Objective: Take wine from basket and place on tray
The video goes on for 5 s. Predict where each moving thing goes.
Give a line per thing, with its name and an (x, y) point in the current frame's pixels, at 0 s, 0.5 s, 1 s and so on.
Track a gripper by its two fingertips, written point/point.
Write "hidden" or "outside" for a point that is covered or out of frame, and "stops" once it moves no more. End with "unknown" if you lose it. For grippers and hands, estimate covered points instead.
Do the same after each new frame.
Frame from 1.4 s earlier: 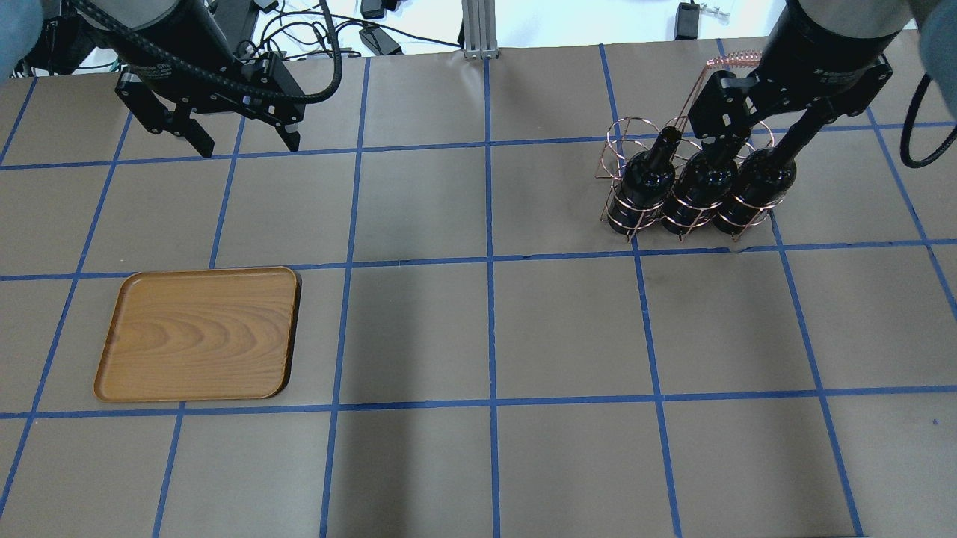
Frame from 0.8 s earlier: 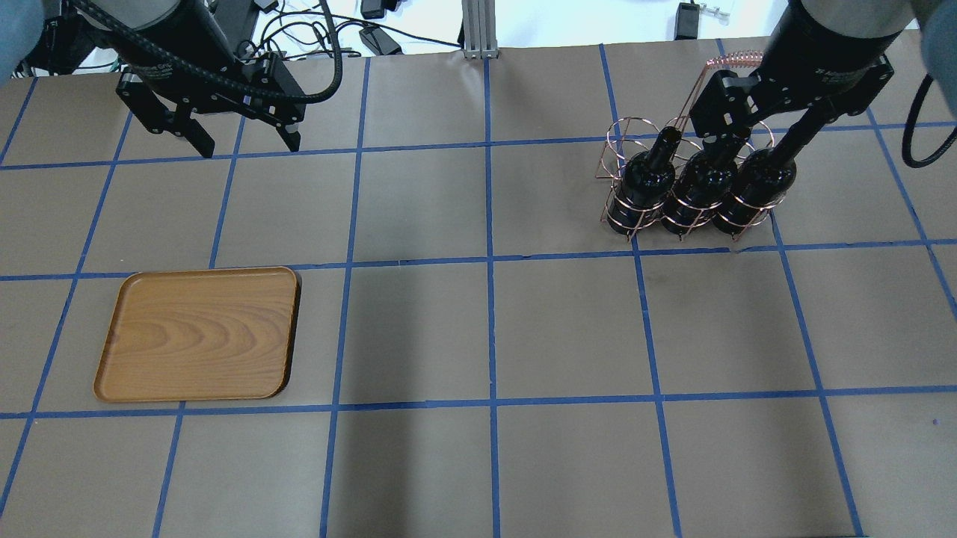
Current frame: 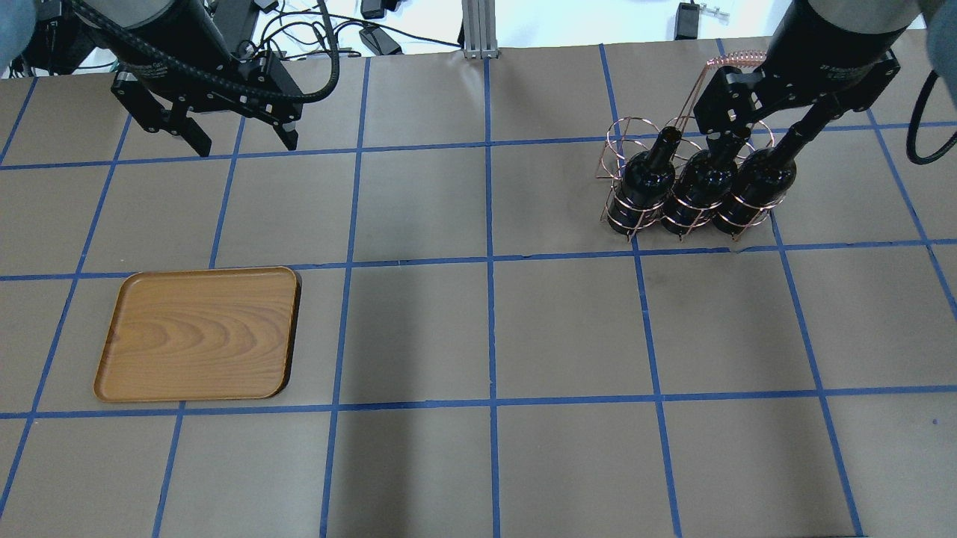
robot's left gripper: (210, 150)/(290, 143) (205, 148)/(286, 140) (203, 148)/(284, 141) (202, 149)/(284, 142) (197, 145)/(280, 139) (187, 146)/(271, 142) stops
robot's right gripper: (713, 145)/(800, 133) (714, 143)/(800, 131) (719, 138)/(805, 128) (715, 126)/(798, 116) (696, 121)/(771, 111) (695, 124)/(756, 112) (700, 129)/(760, 118) (701, 132)/(760, 122) (702, 140)/(756, 130) (705, 147)/(756, 138) (711, 150)/(759, 140)

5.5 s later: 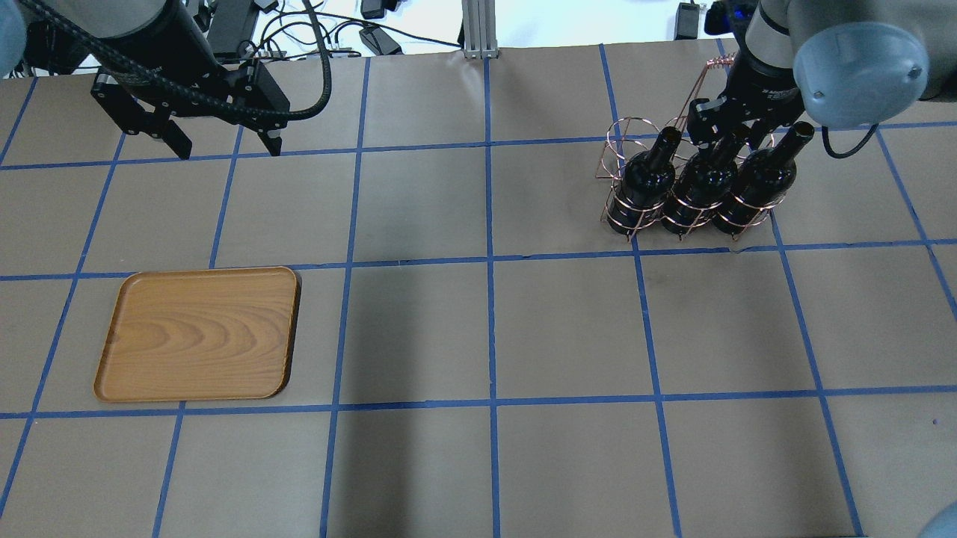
dark wine bottle: (704, 182) (704, 182) (704, 182) (704, 179) (709, 168) (728, 161) (704, 171) (658, 187) (601, 203) (521, 232) (470, 262)
robot's right gripper: (708, 150)/(753, 141) (714, 153)/(751, 146) (718, 154)/(745, 149) (720, 149)/(743, 145) (733, 124)/(758, 119) (759, 114)/(787, 108) (772, 125)/(802, 119) (697, 146)/(729, 140) (592, 171)/(623, 169) (493, 202)/(521, 202) (445, 240)/(471, 241)

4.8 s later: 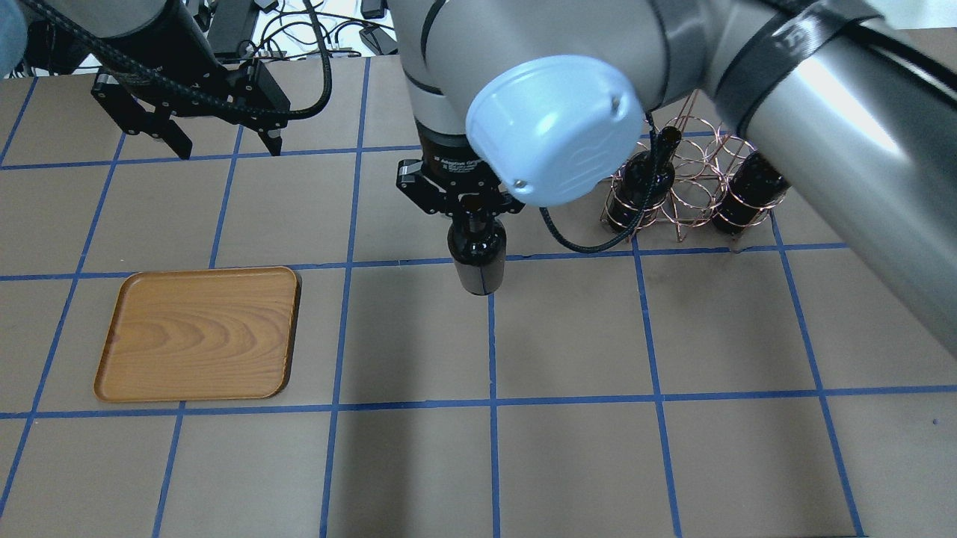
dark wine bottle: (477, 251) (463, 275) (450, 297) (441, 294) (441, 294) (441, 294) (441, 294) (441, 294) (441, 294) (432, 292) (405, 284)
robot's left gripper: (190, 152)/(274, 148) (190, 152)/(274, 148) (192, 153)/(275, 148) (193, 154)/(276, 149) (195, 152)/(278, 145) (235, 165)/(316, 156) (350, 206)/(425, 197) (388, 254)/(458, 249) (397, 260)/(456, 255) (416, 261)/(441, 259) (390, 252)/(415, 252)
robot's right gripper: (465, 223)/(492, 223) (435, 258)/(460, 259) (435, 279)/(459, 279) (425, 275)/(451, 275) (405, 232)/(477, 234) (474, 150)/(555, 150) (573, 140)/(656, 137) (637, 123)/(721, 124) (647, 119)/(732, 119) (673, 113)/(759, 111) (683, 111)/(769, 111)

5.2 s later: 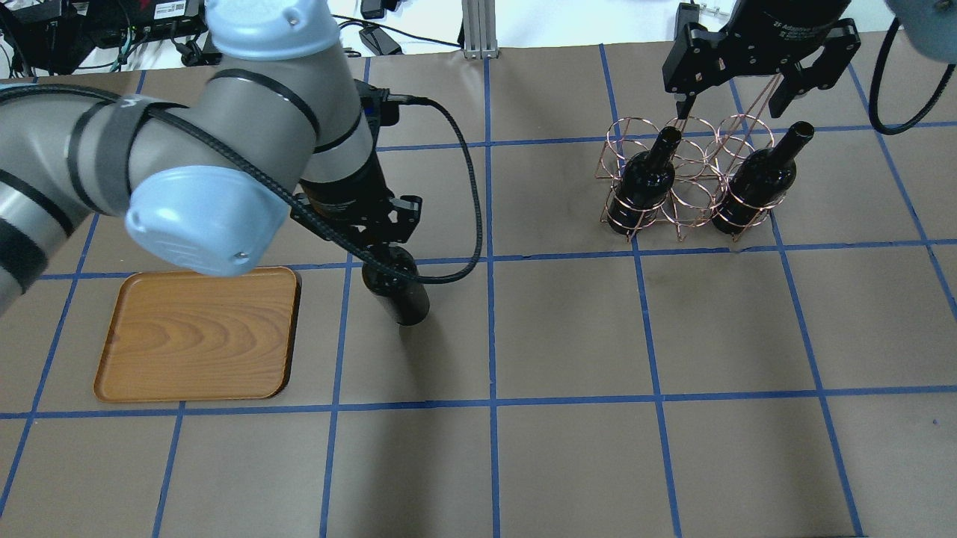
dark wine bottle: (395, 281) (277, 301) (182, 315) (156, 314) stops
robot's left gripper: (358, 250)/(384, 250) (218, 272)/(244, 275) (114, 278)/(139, 282) (84, 278)/(108, 282) (85, 279)/(109, 283) (64, 270)/(120, 278) (83, 189)/(154, 189) (170, 121)/(248, 117) (234, 123)/(313, 119) (222, 140)/(306, 139) (196, 147)/(281, 148)

